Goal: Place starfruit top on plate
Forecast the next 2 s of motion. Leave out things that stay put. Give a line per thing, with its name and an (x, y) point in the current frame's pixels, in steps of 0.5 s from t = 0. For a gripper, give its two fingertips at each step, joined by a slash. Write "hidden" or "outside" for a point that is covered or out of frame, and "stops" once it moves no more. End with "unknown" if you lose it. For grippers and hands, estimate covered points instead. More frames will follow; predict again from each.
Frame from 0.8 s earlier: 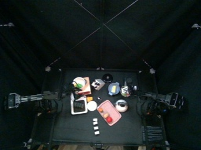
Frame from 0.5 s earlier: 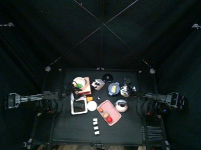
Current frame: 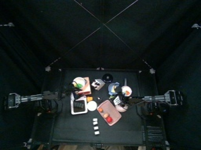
green starfruit top: (115, 102) (109, 104) (106, 105) stops
right gripper: (113, 104)/(114, 100) (109, 106)/(109, 103) (106, 107)/(106, 104) (105, 107)/(105, 103) (105, 107)/(105, 102)

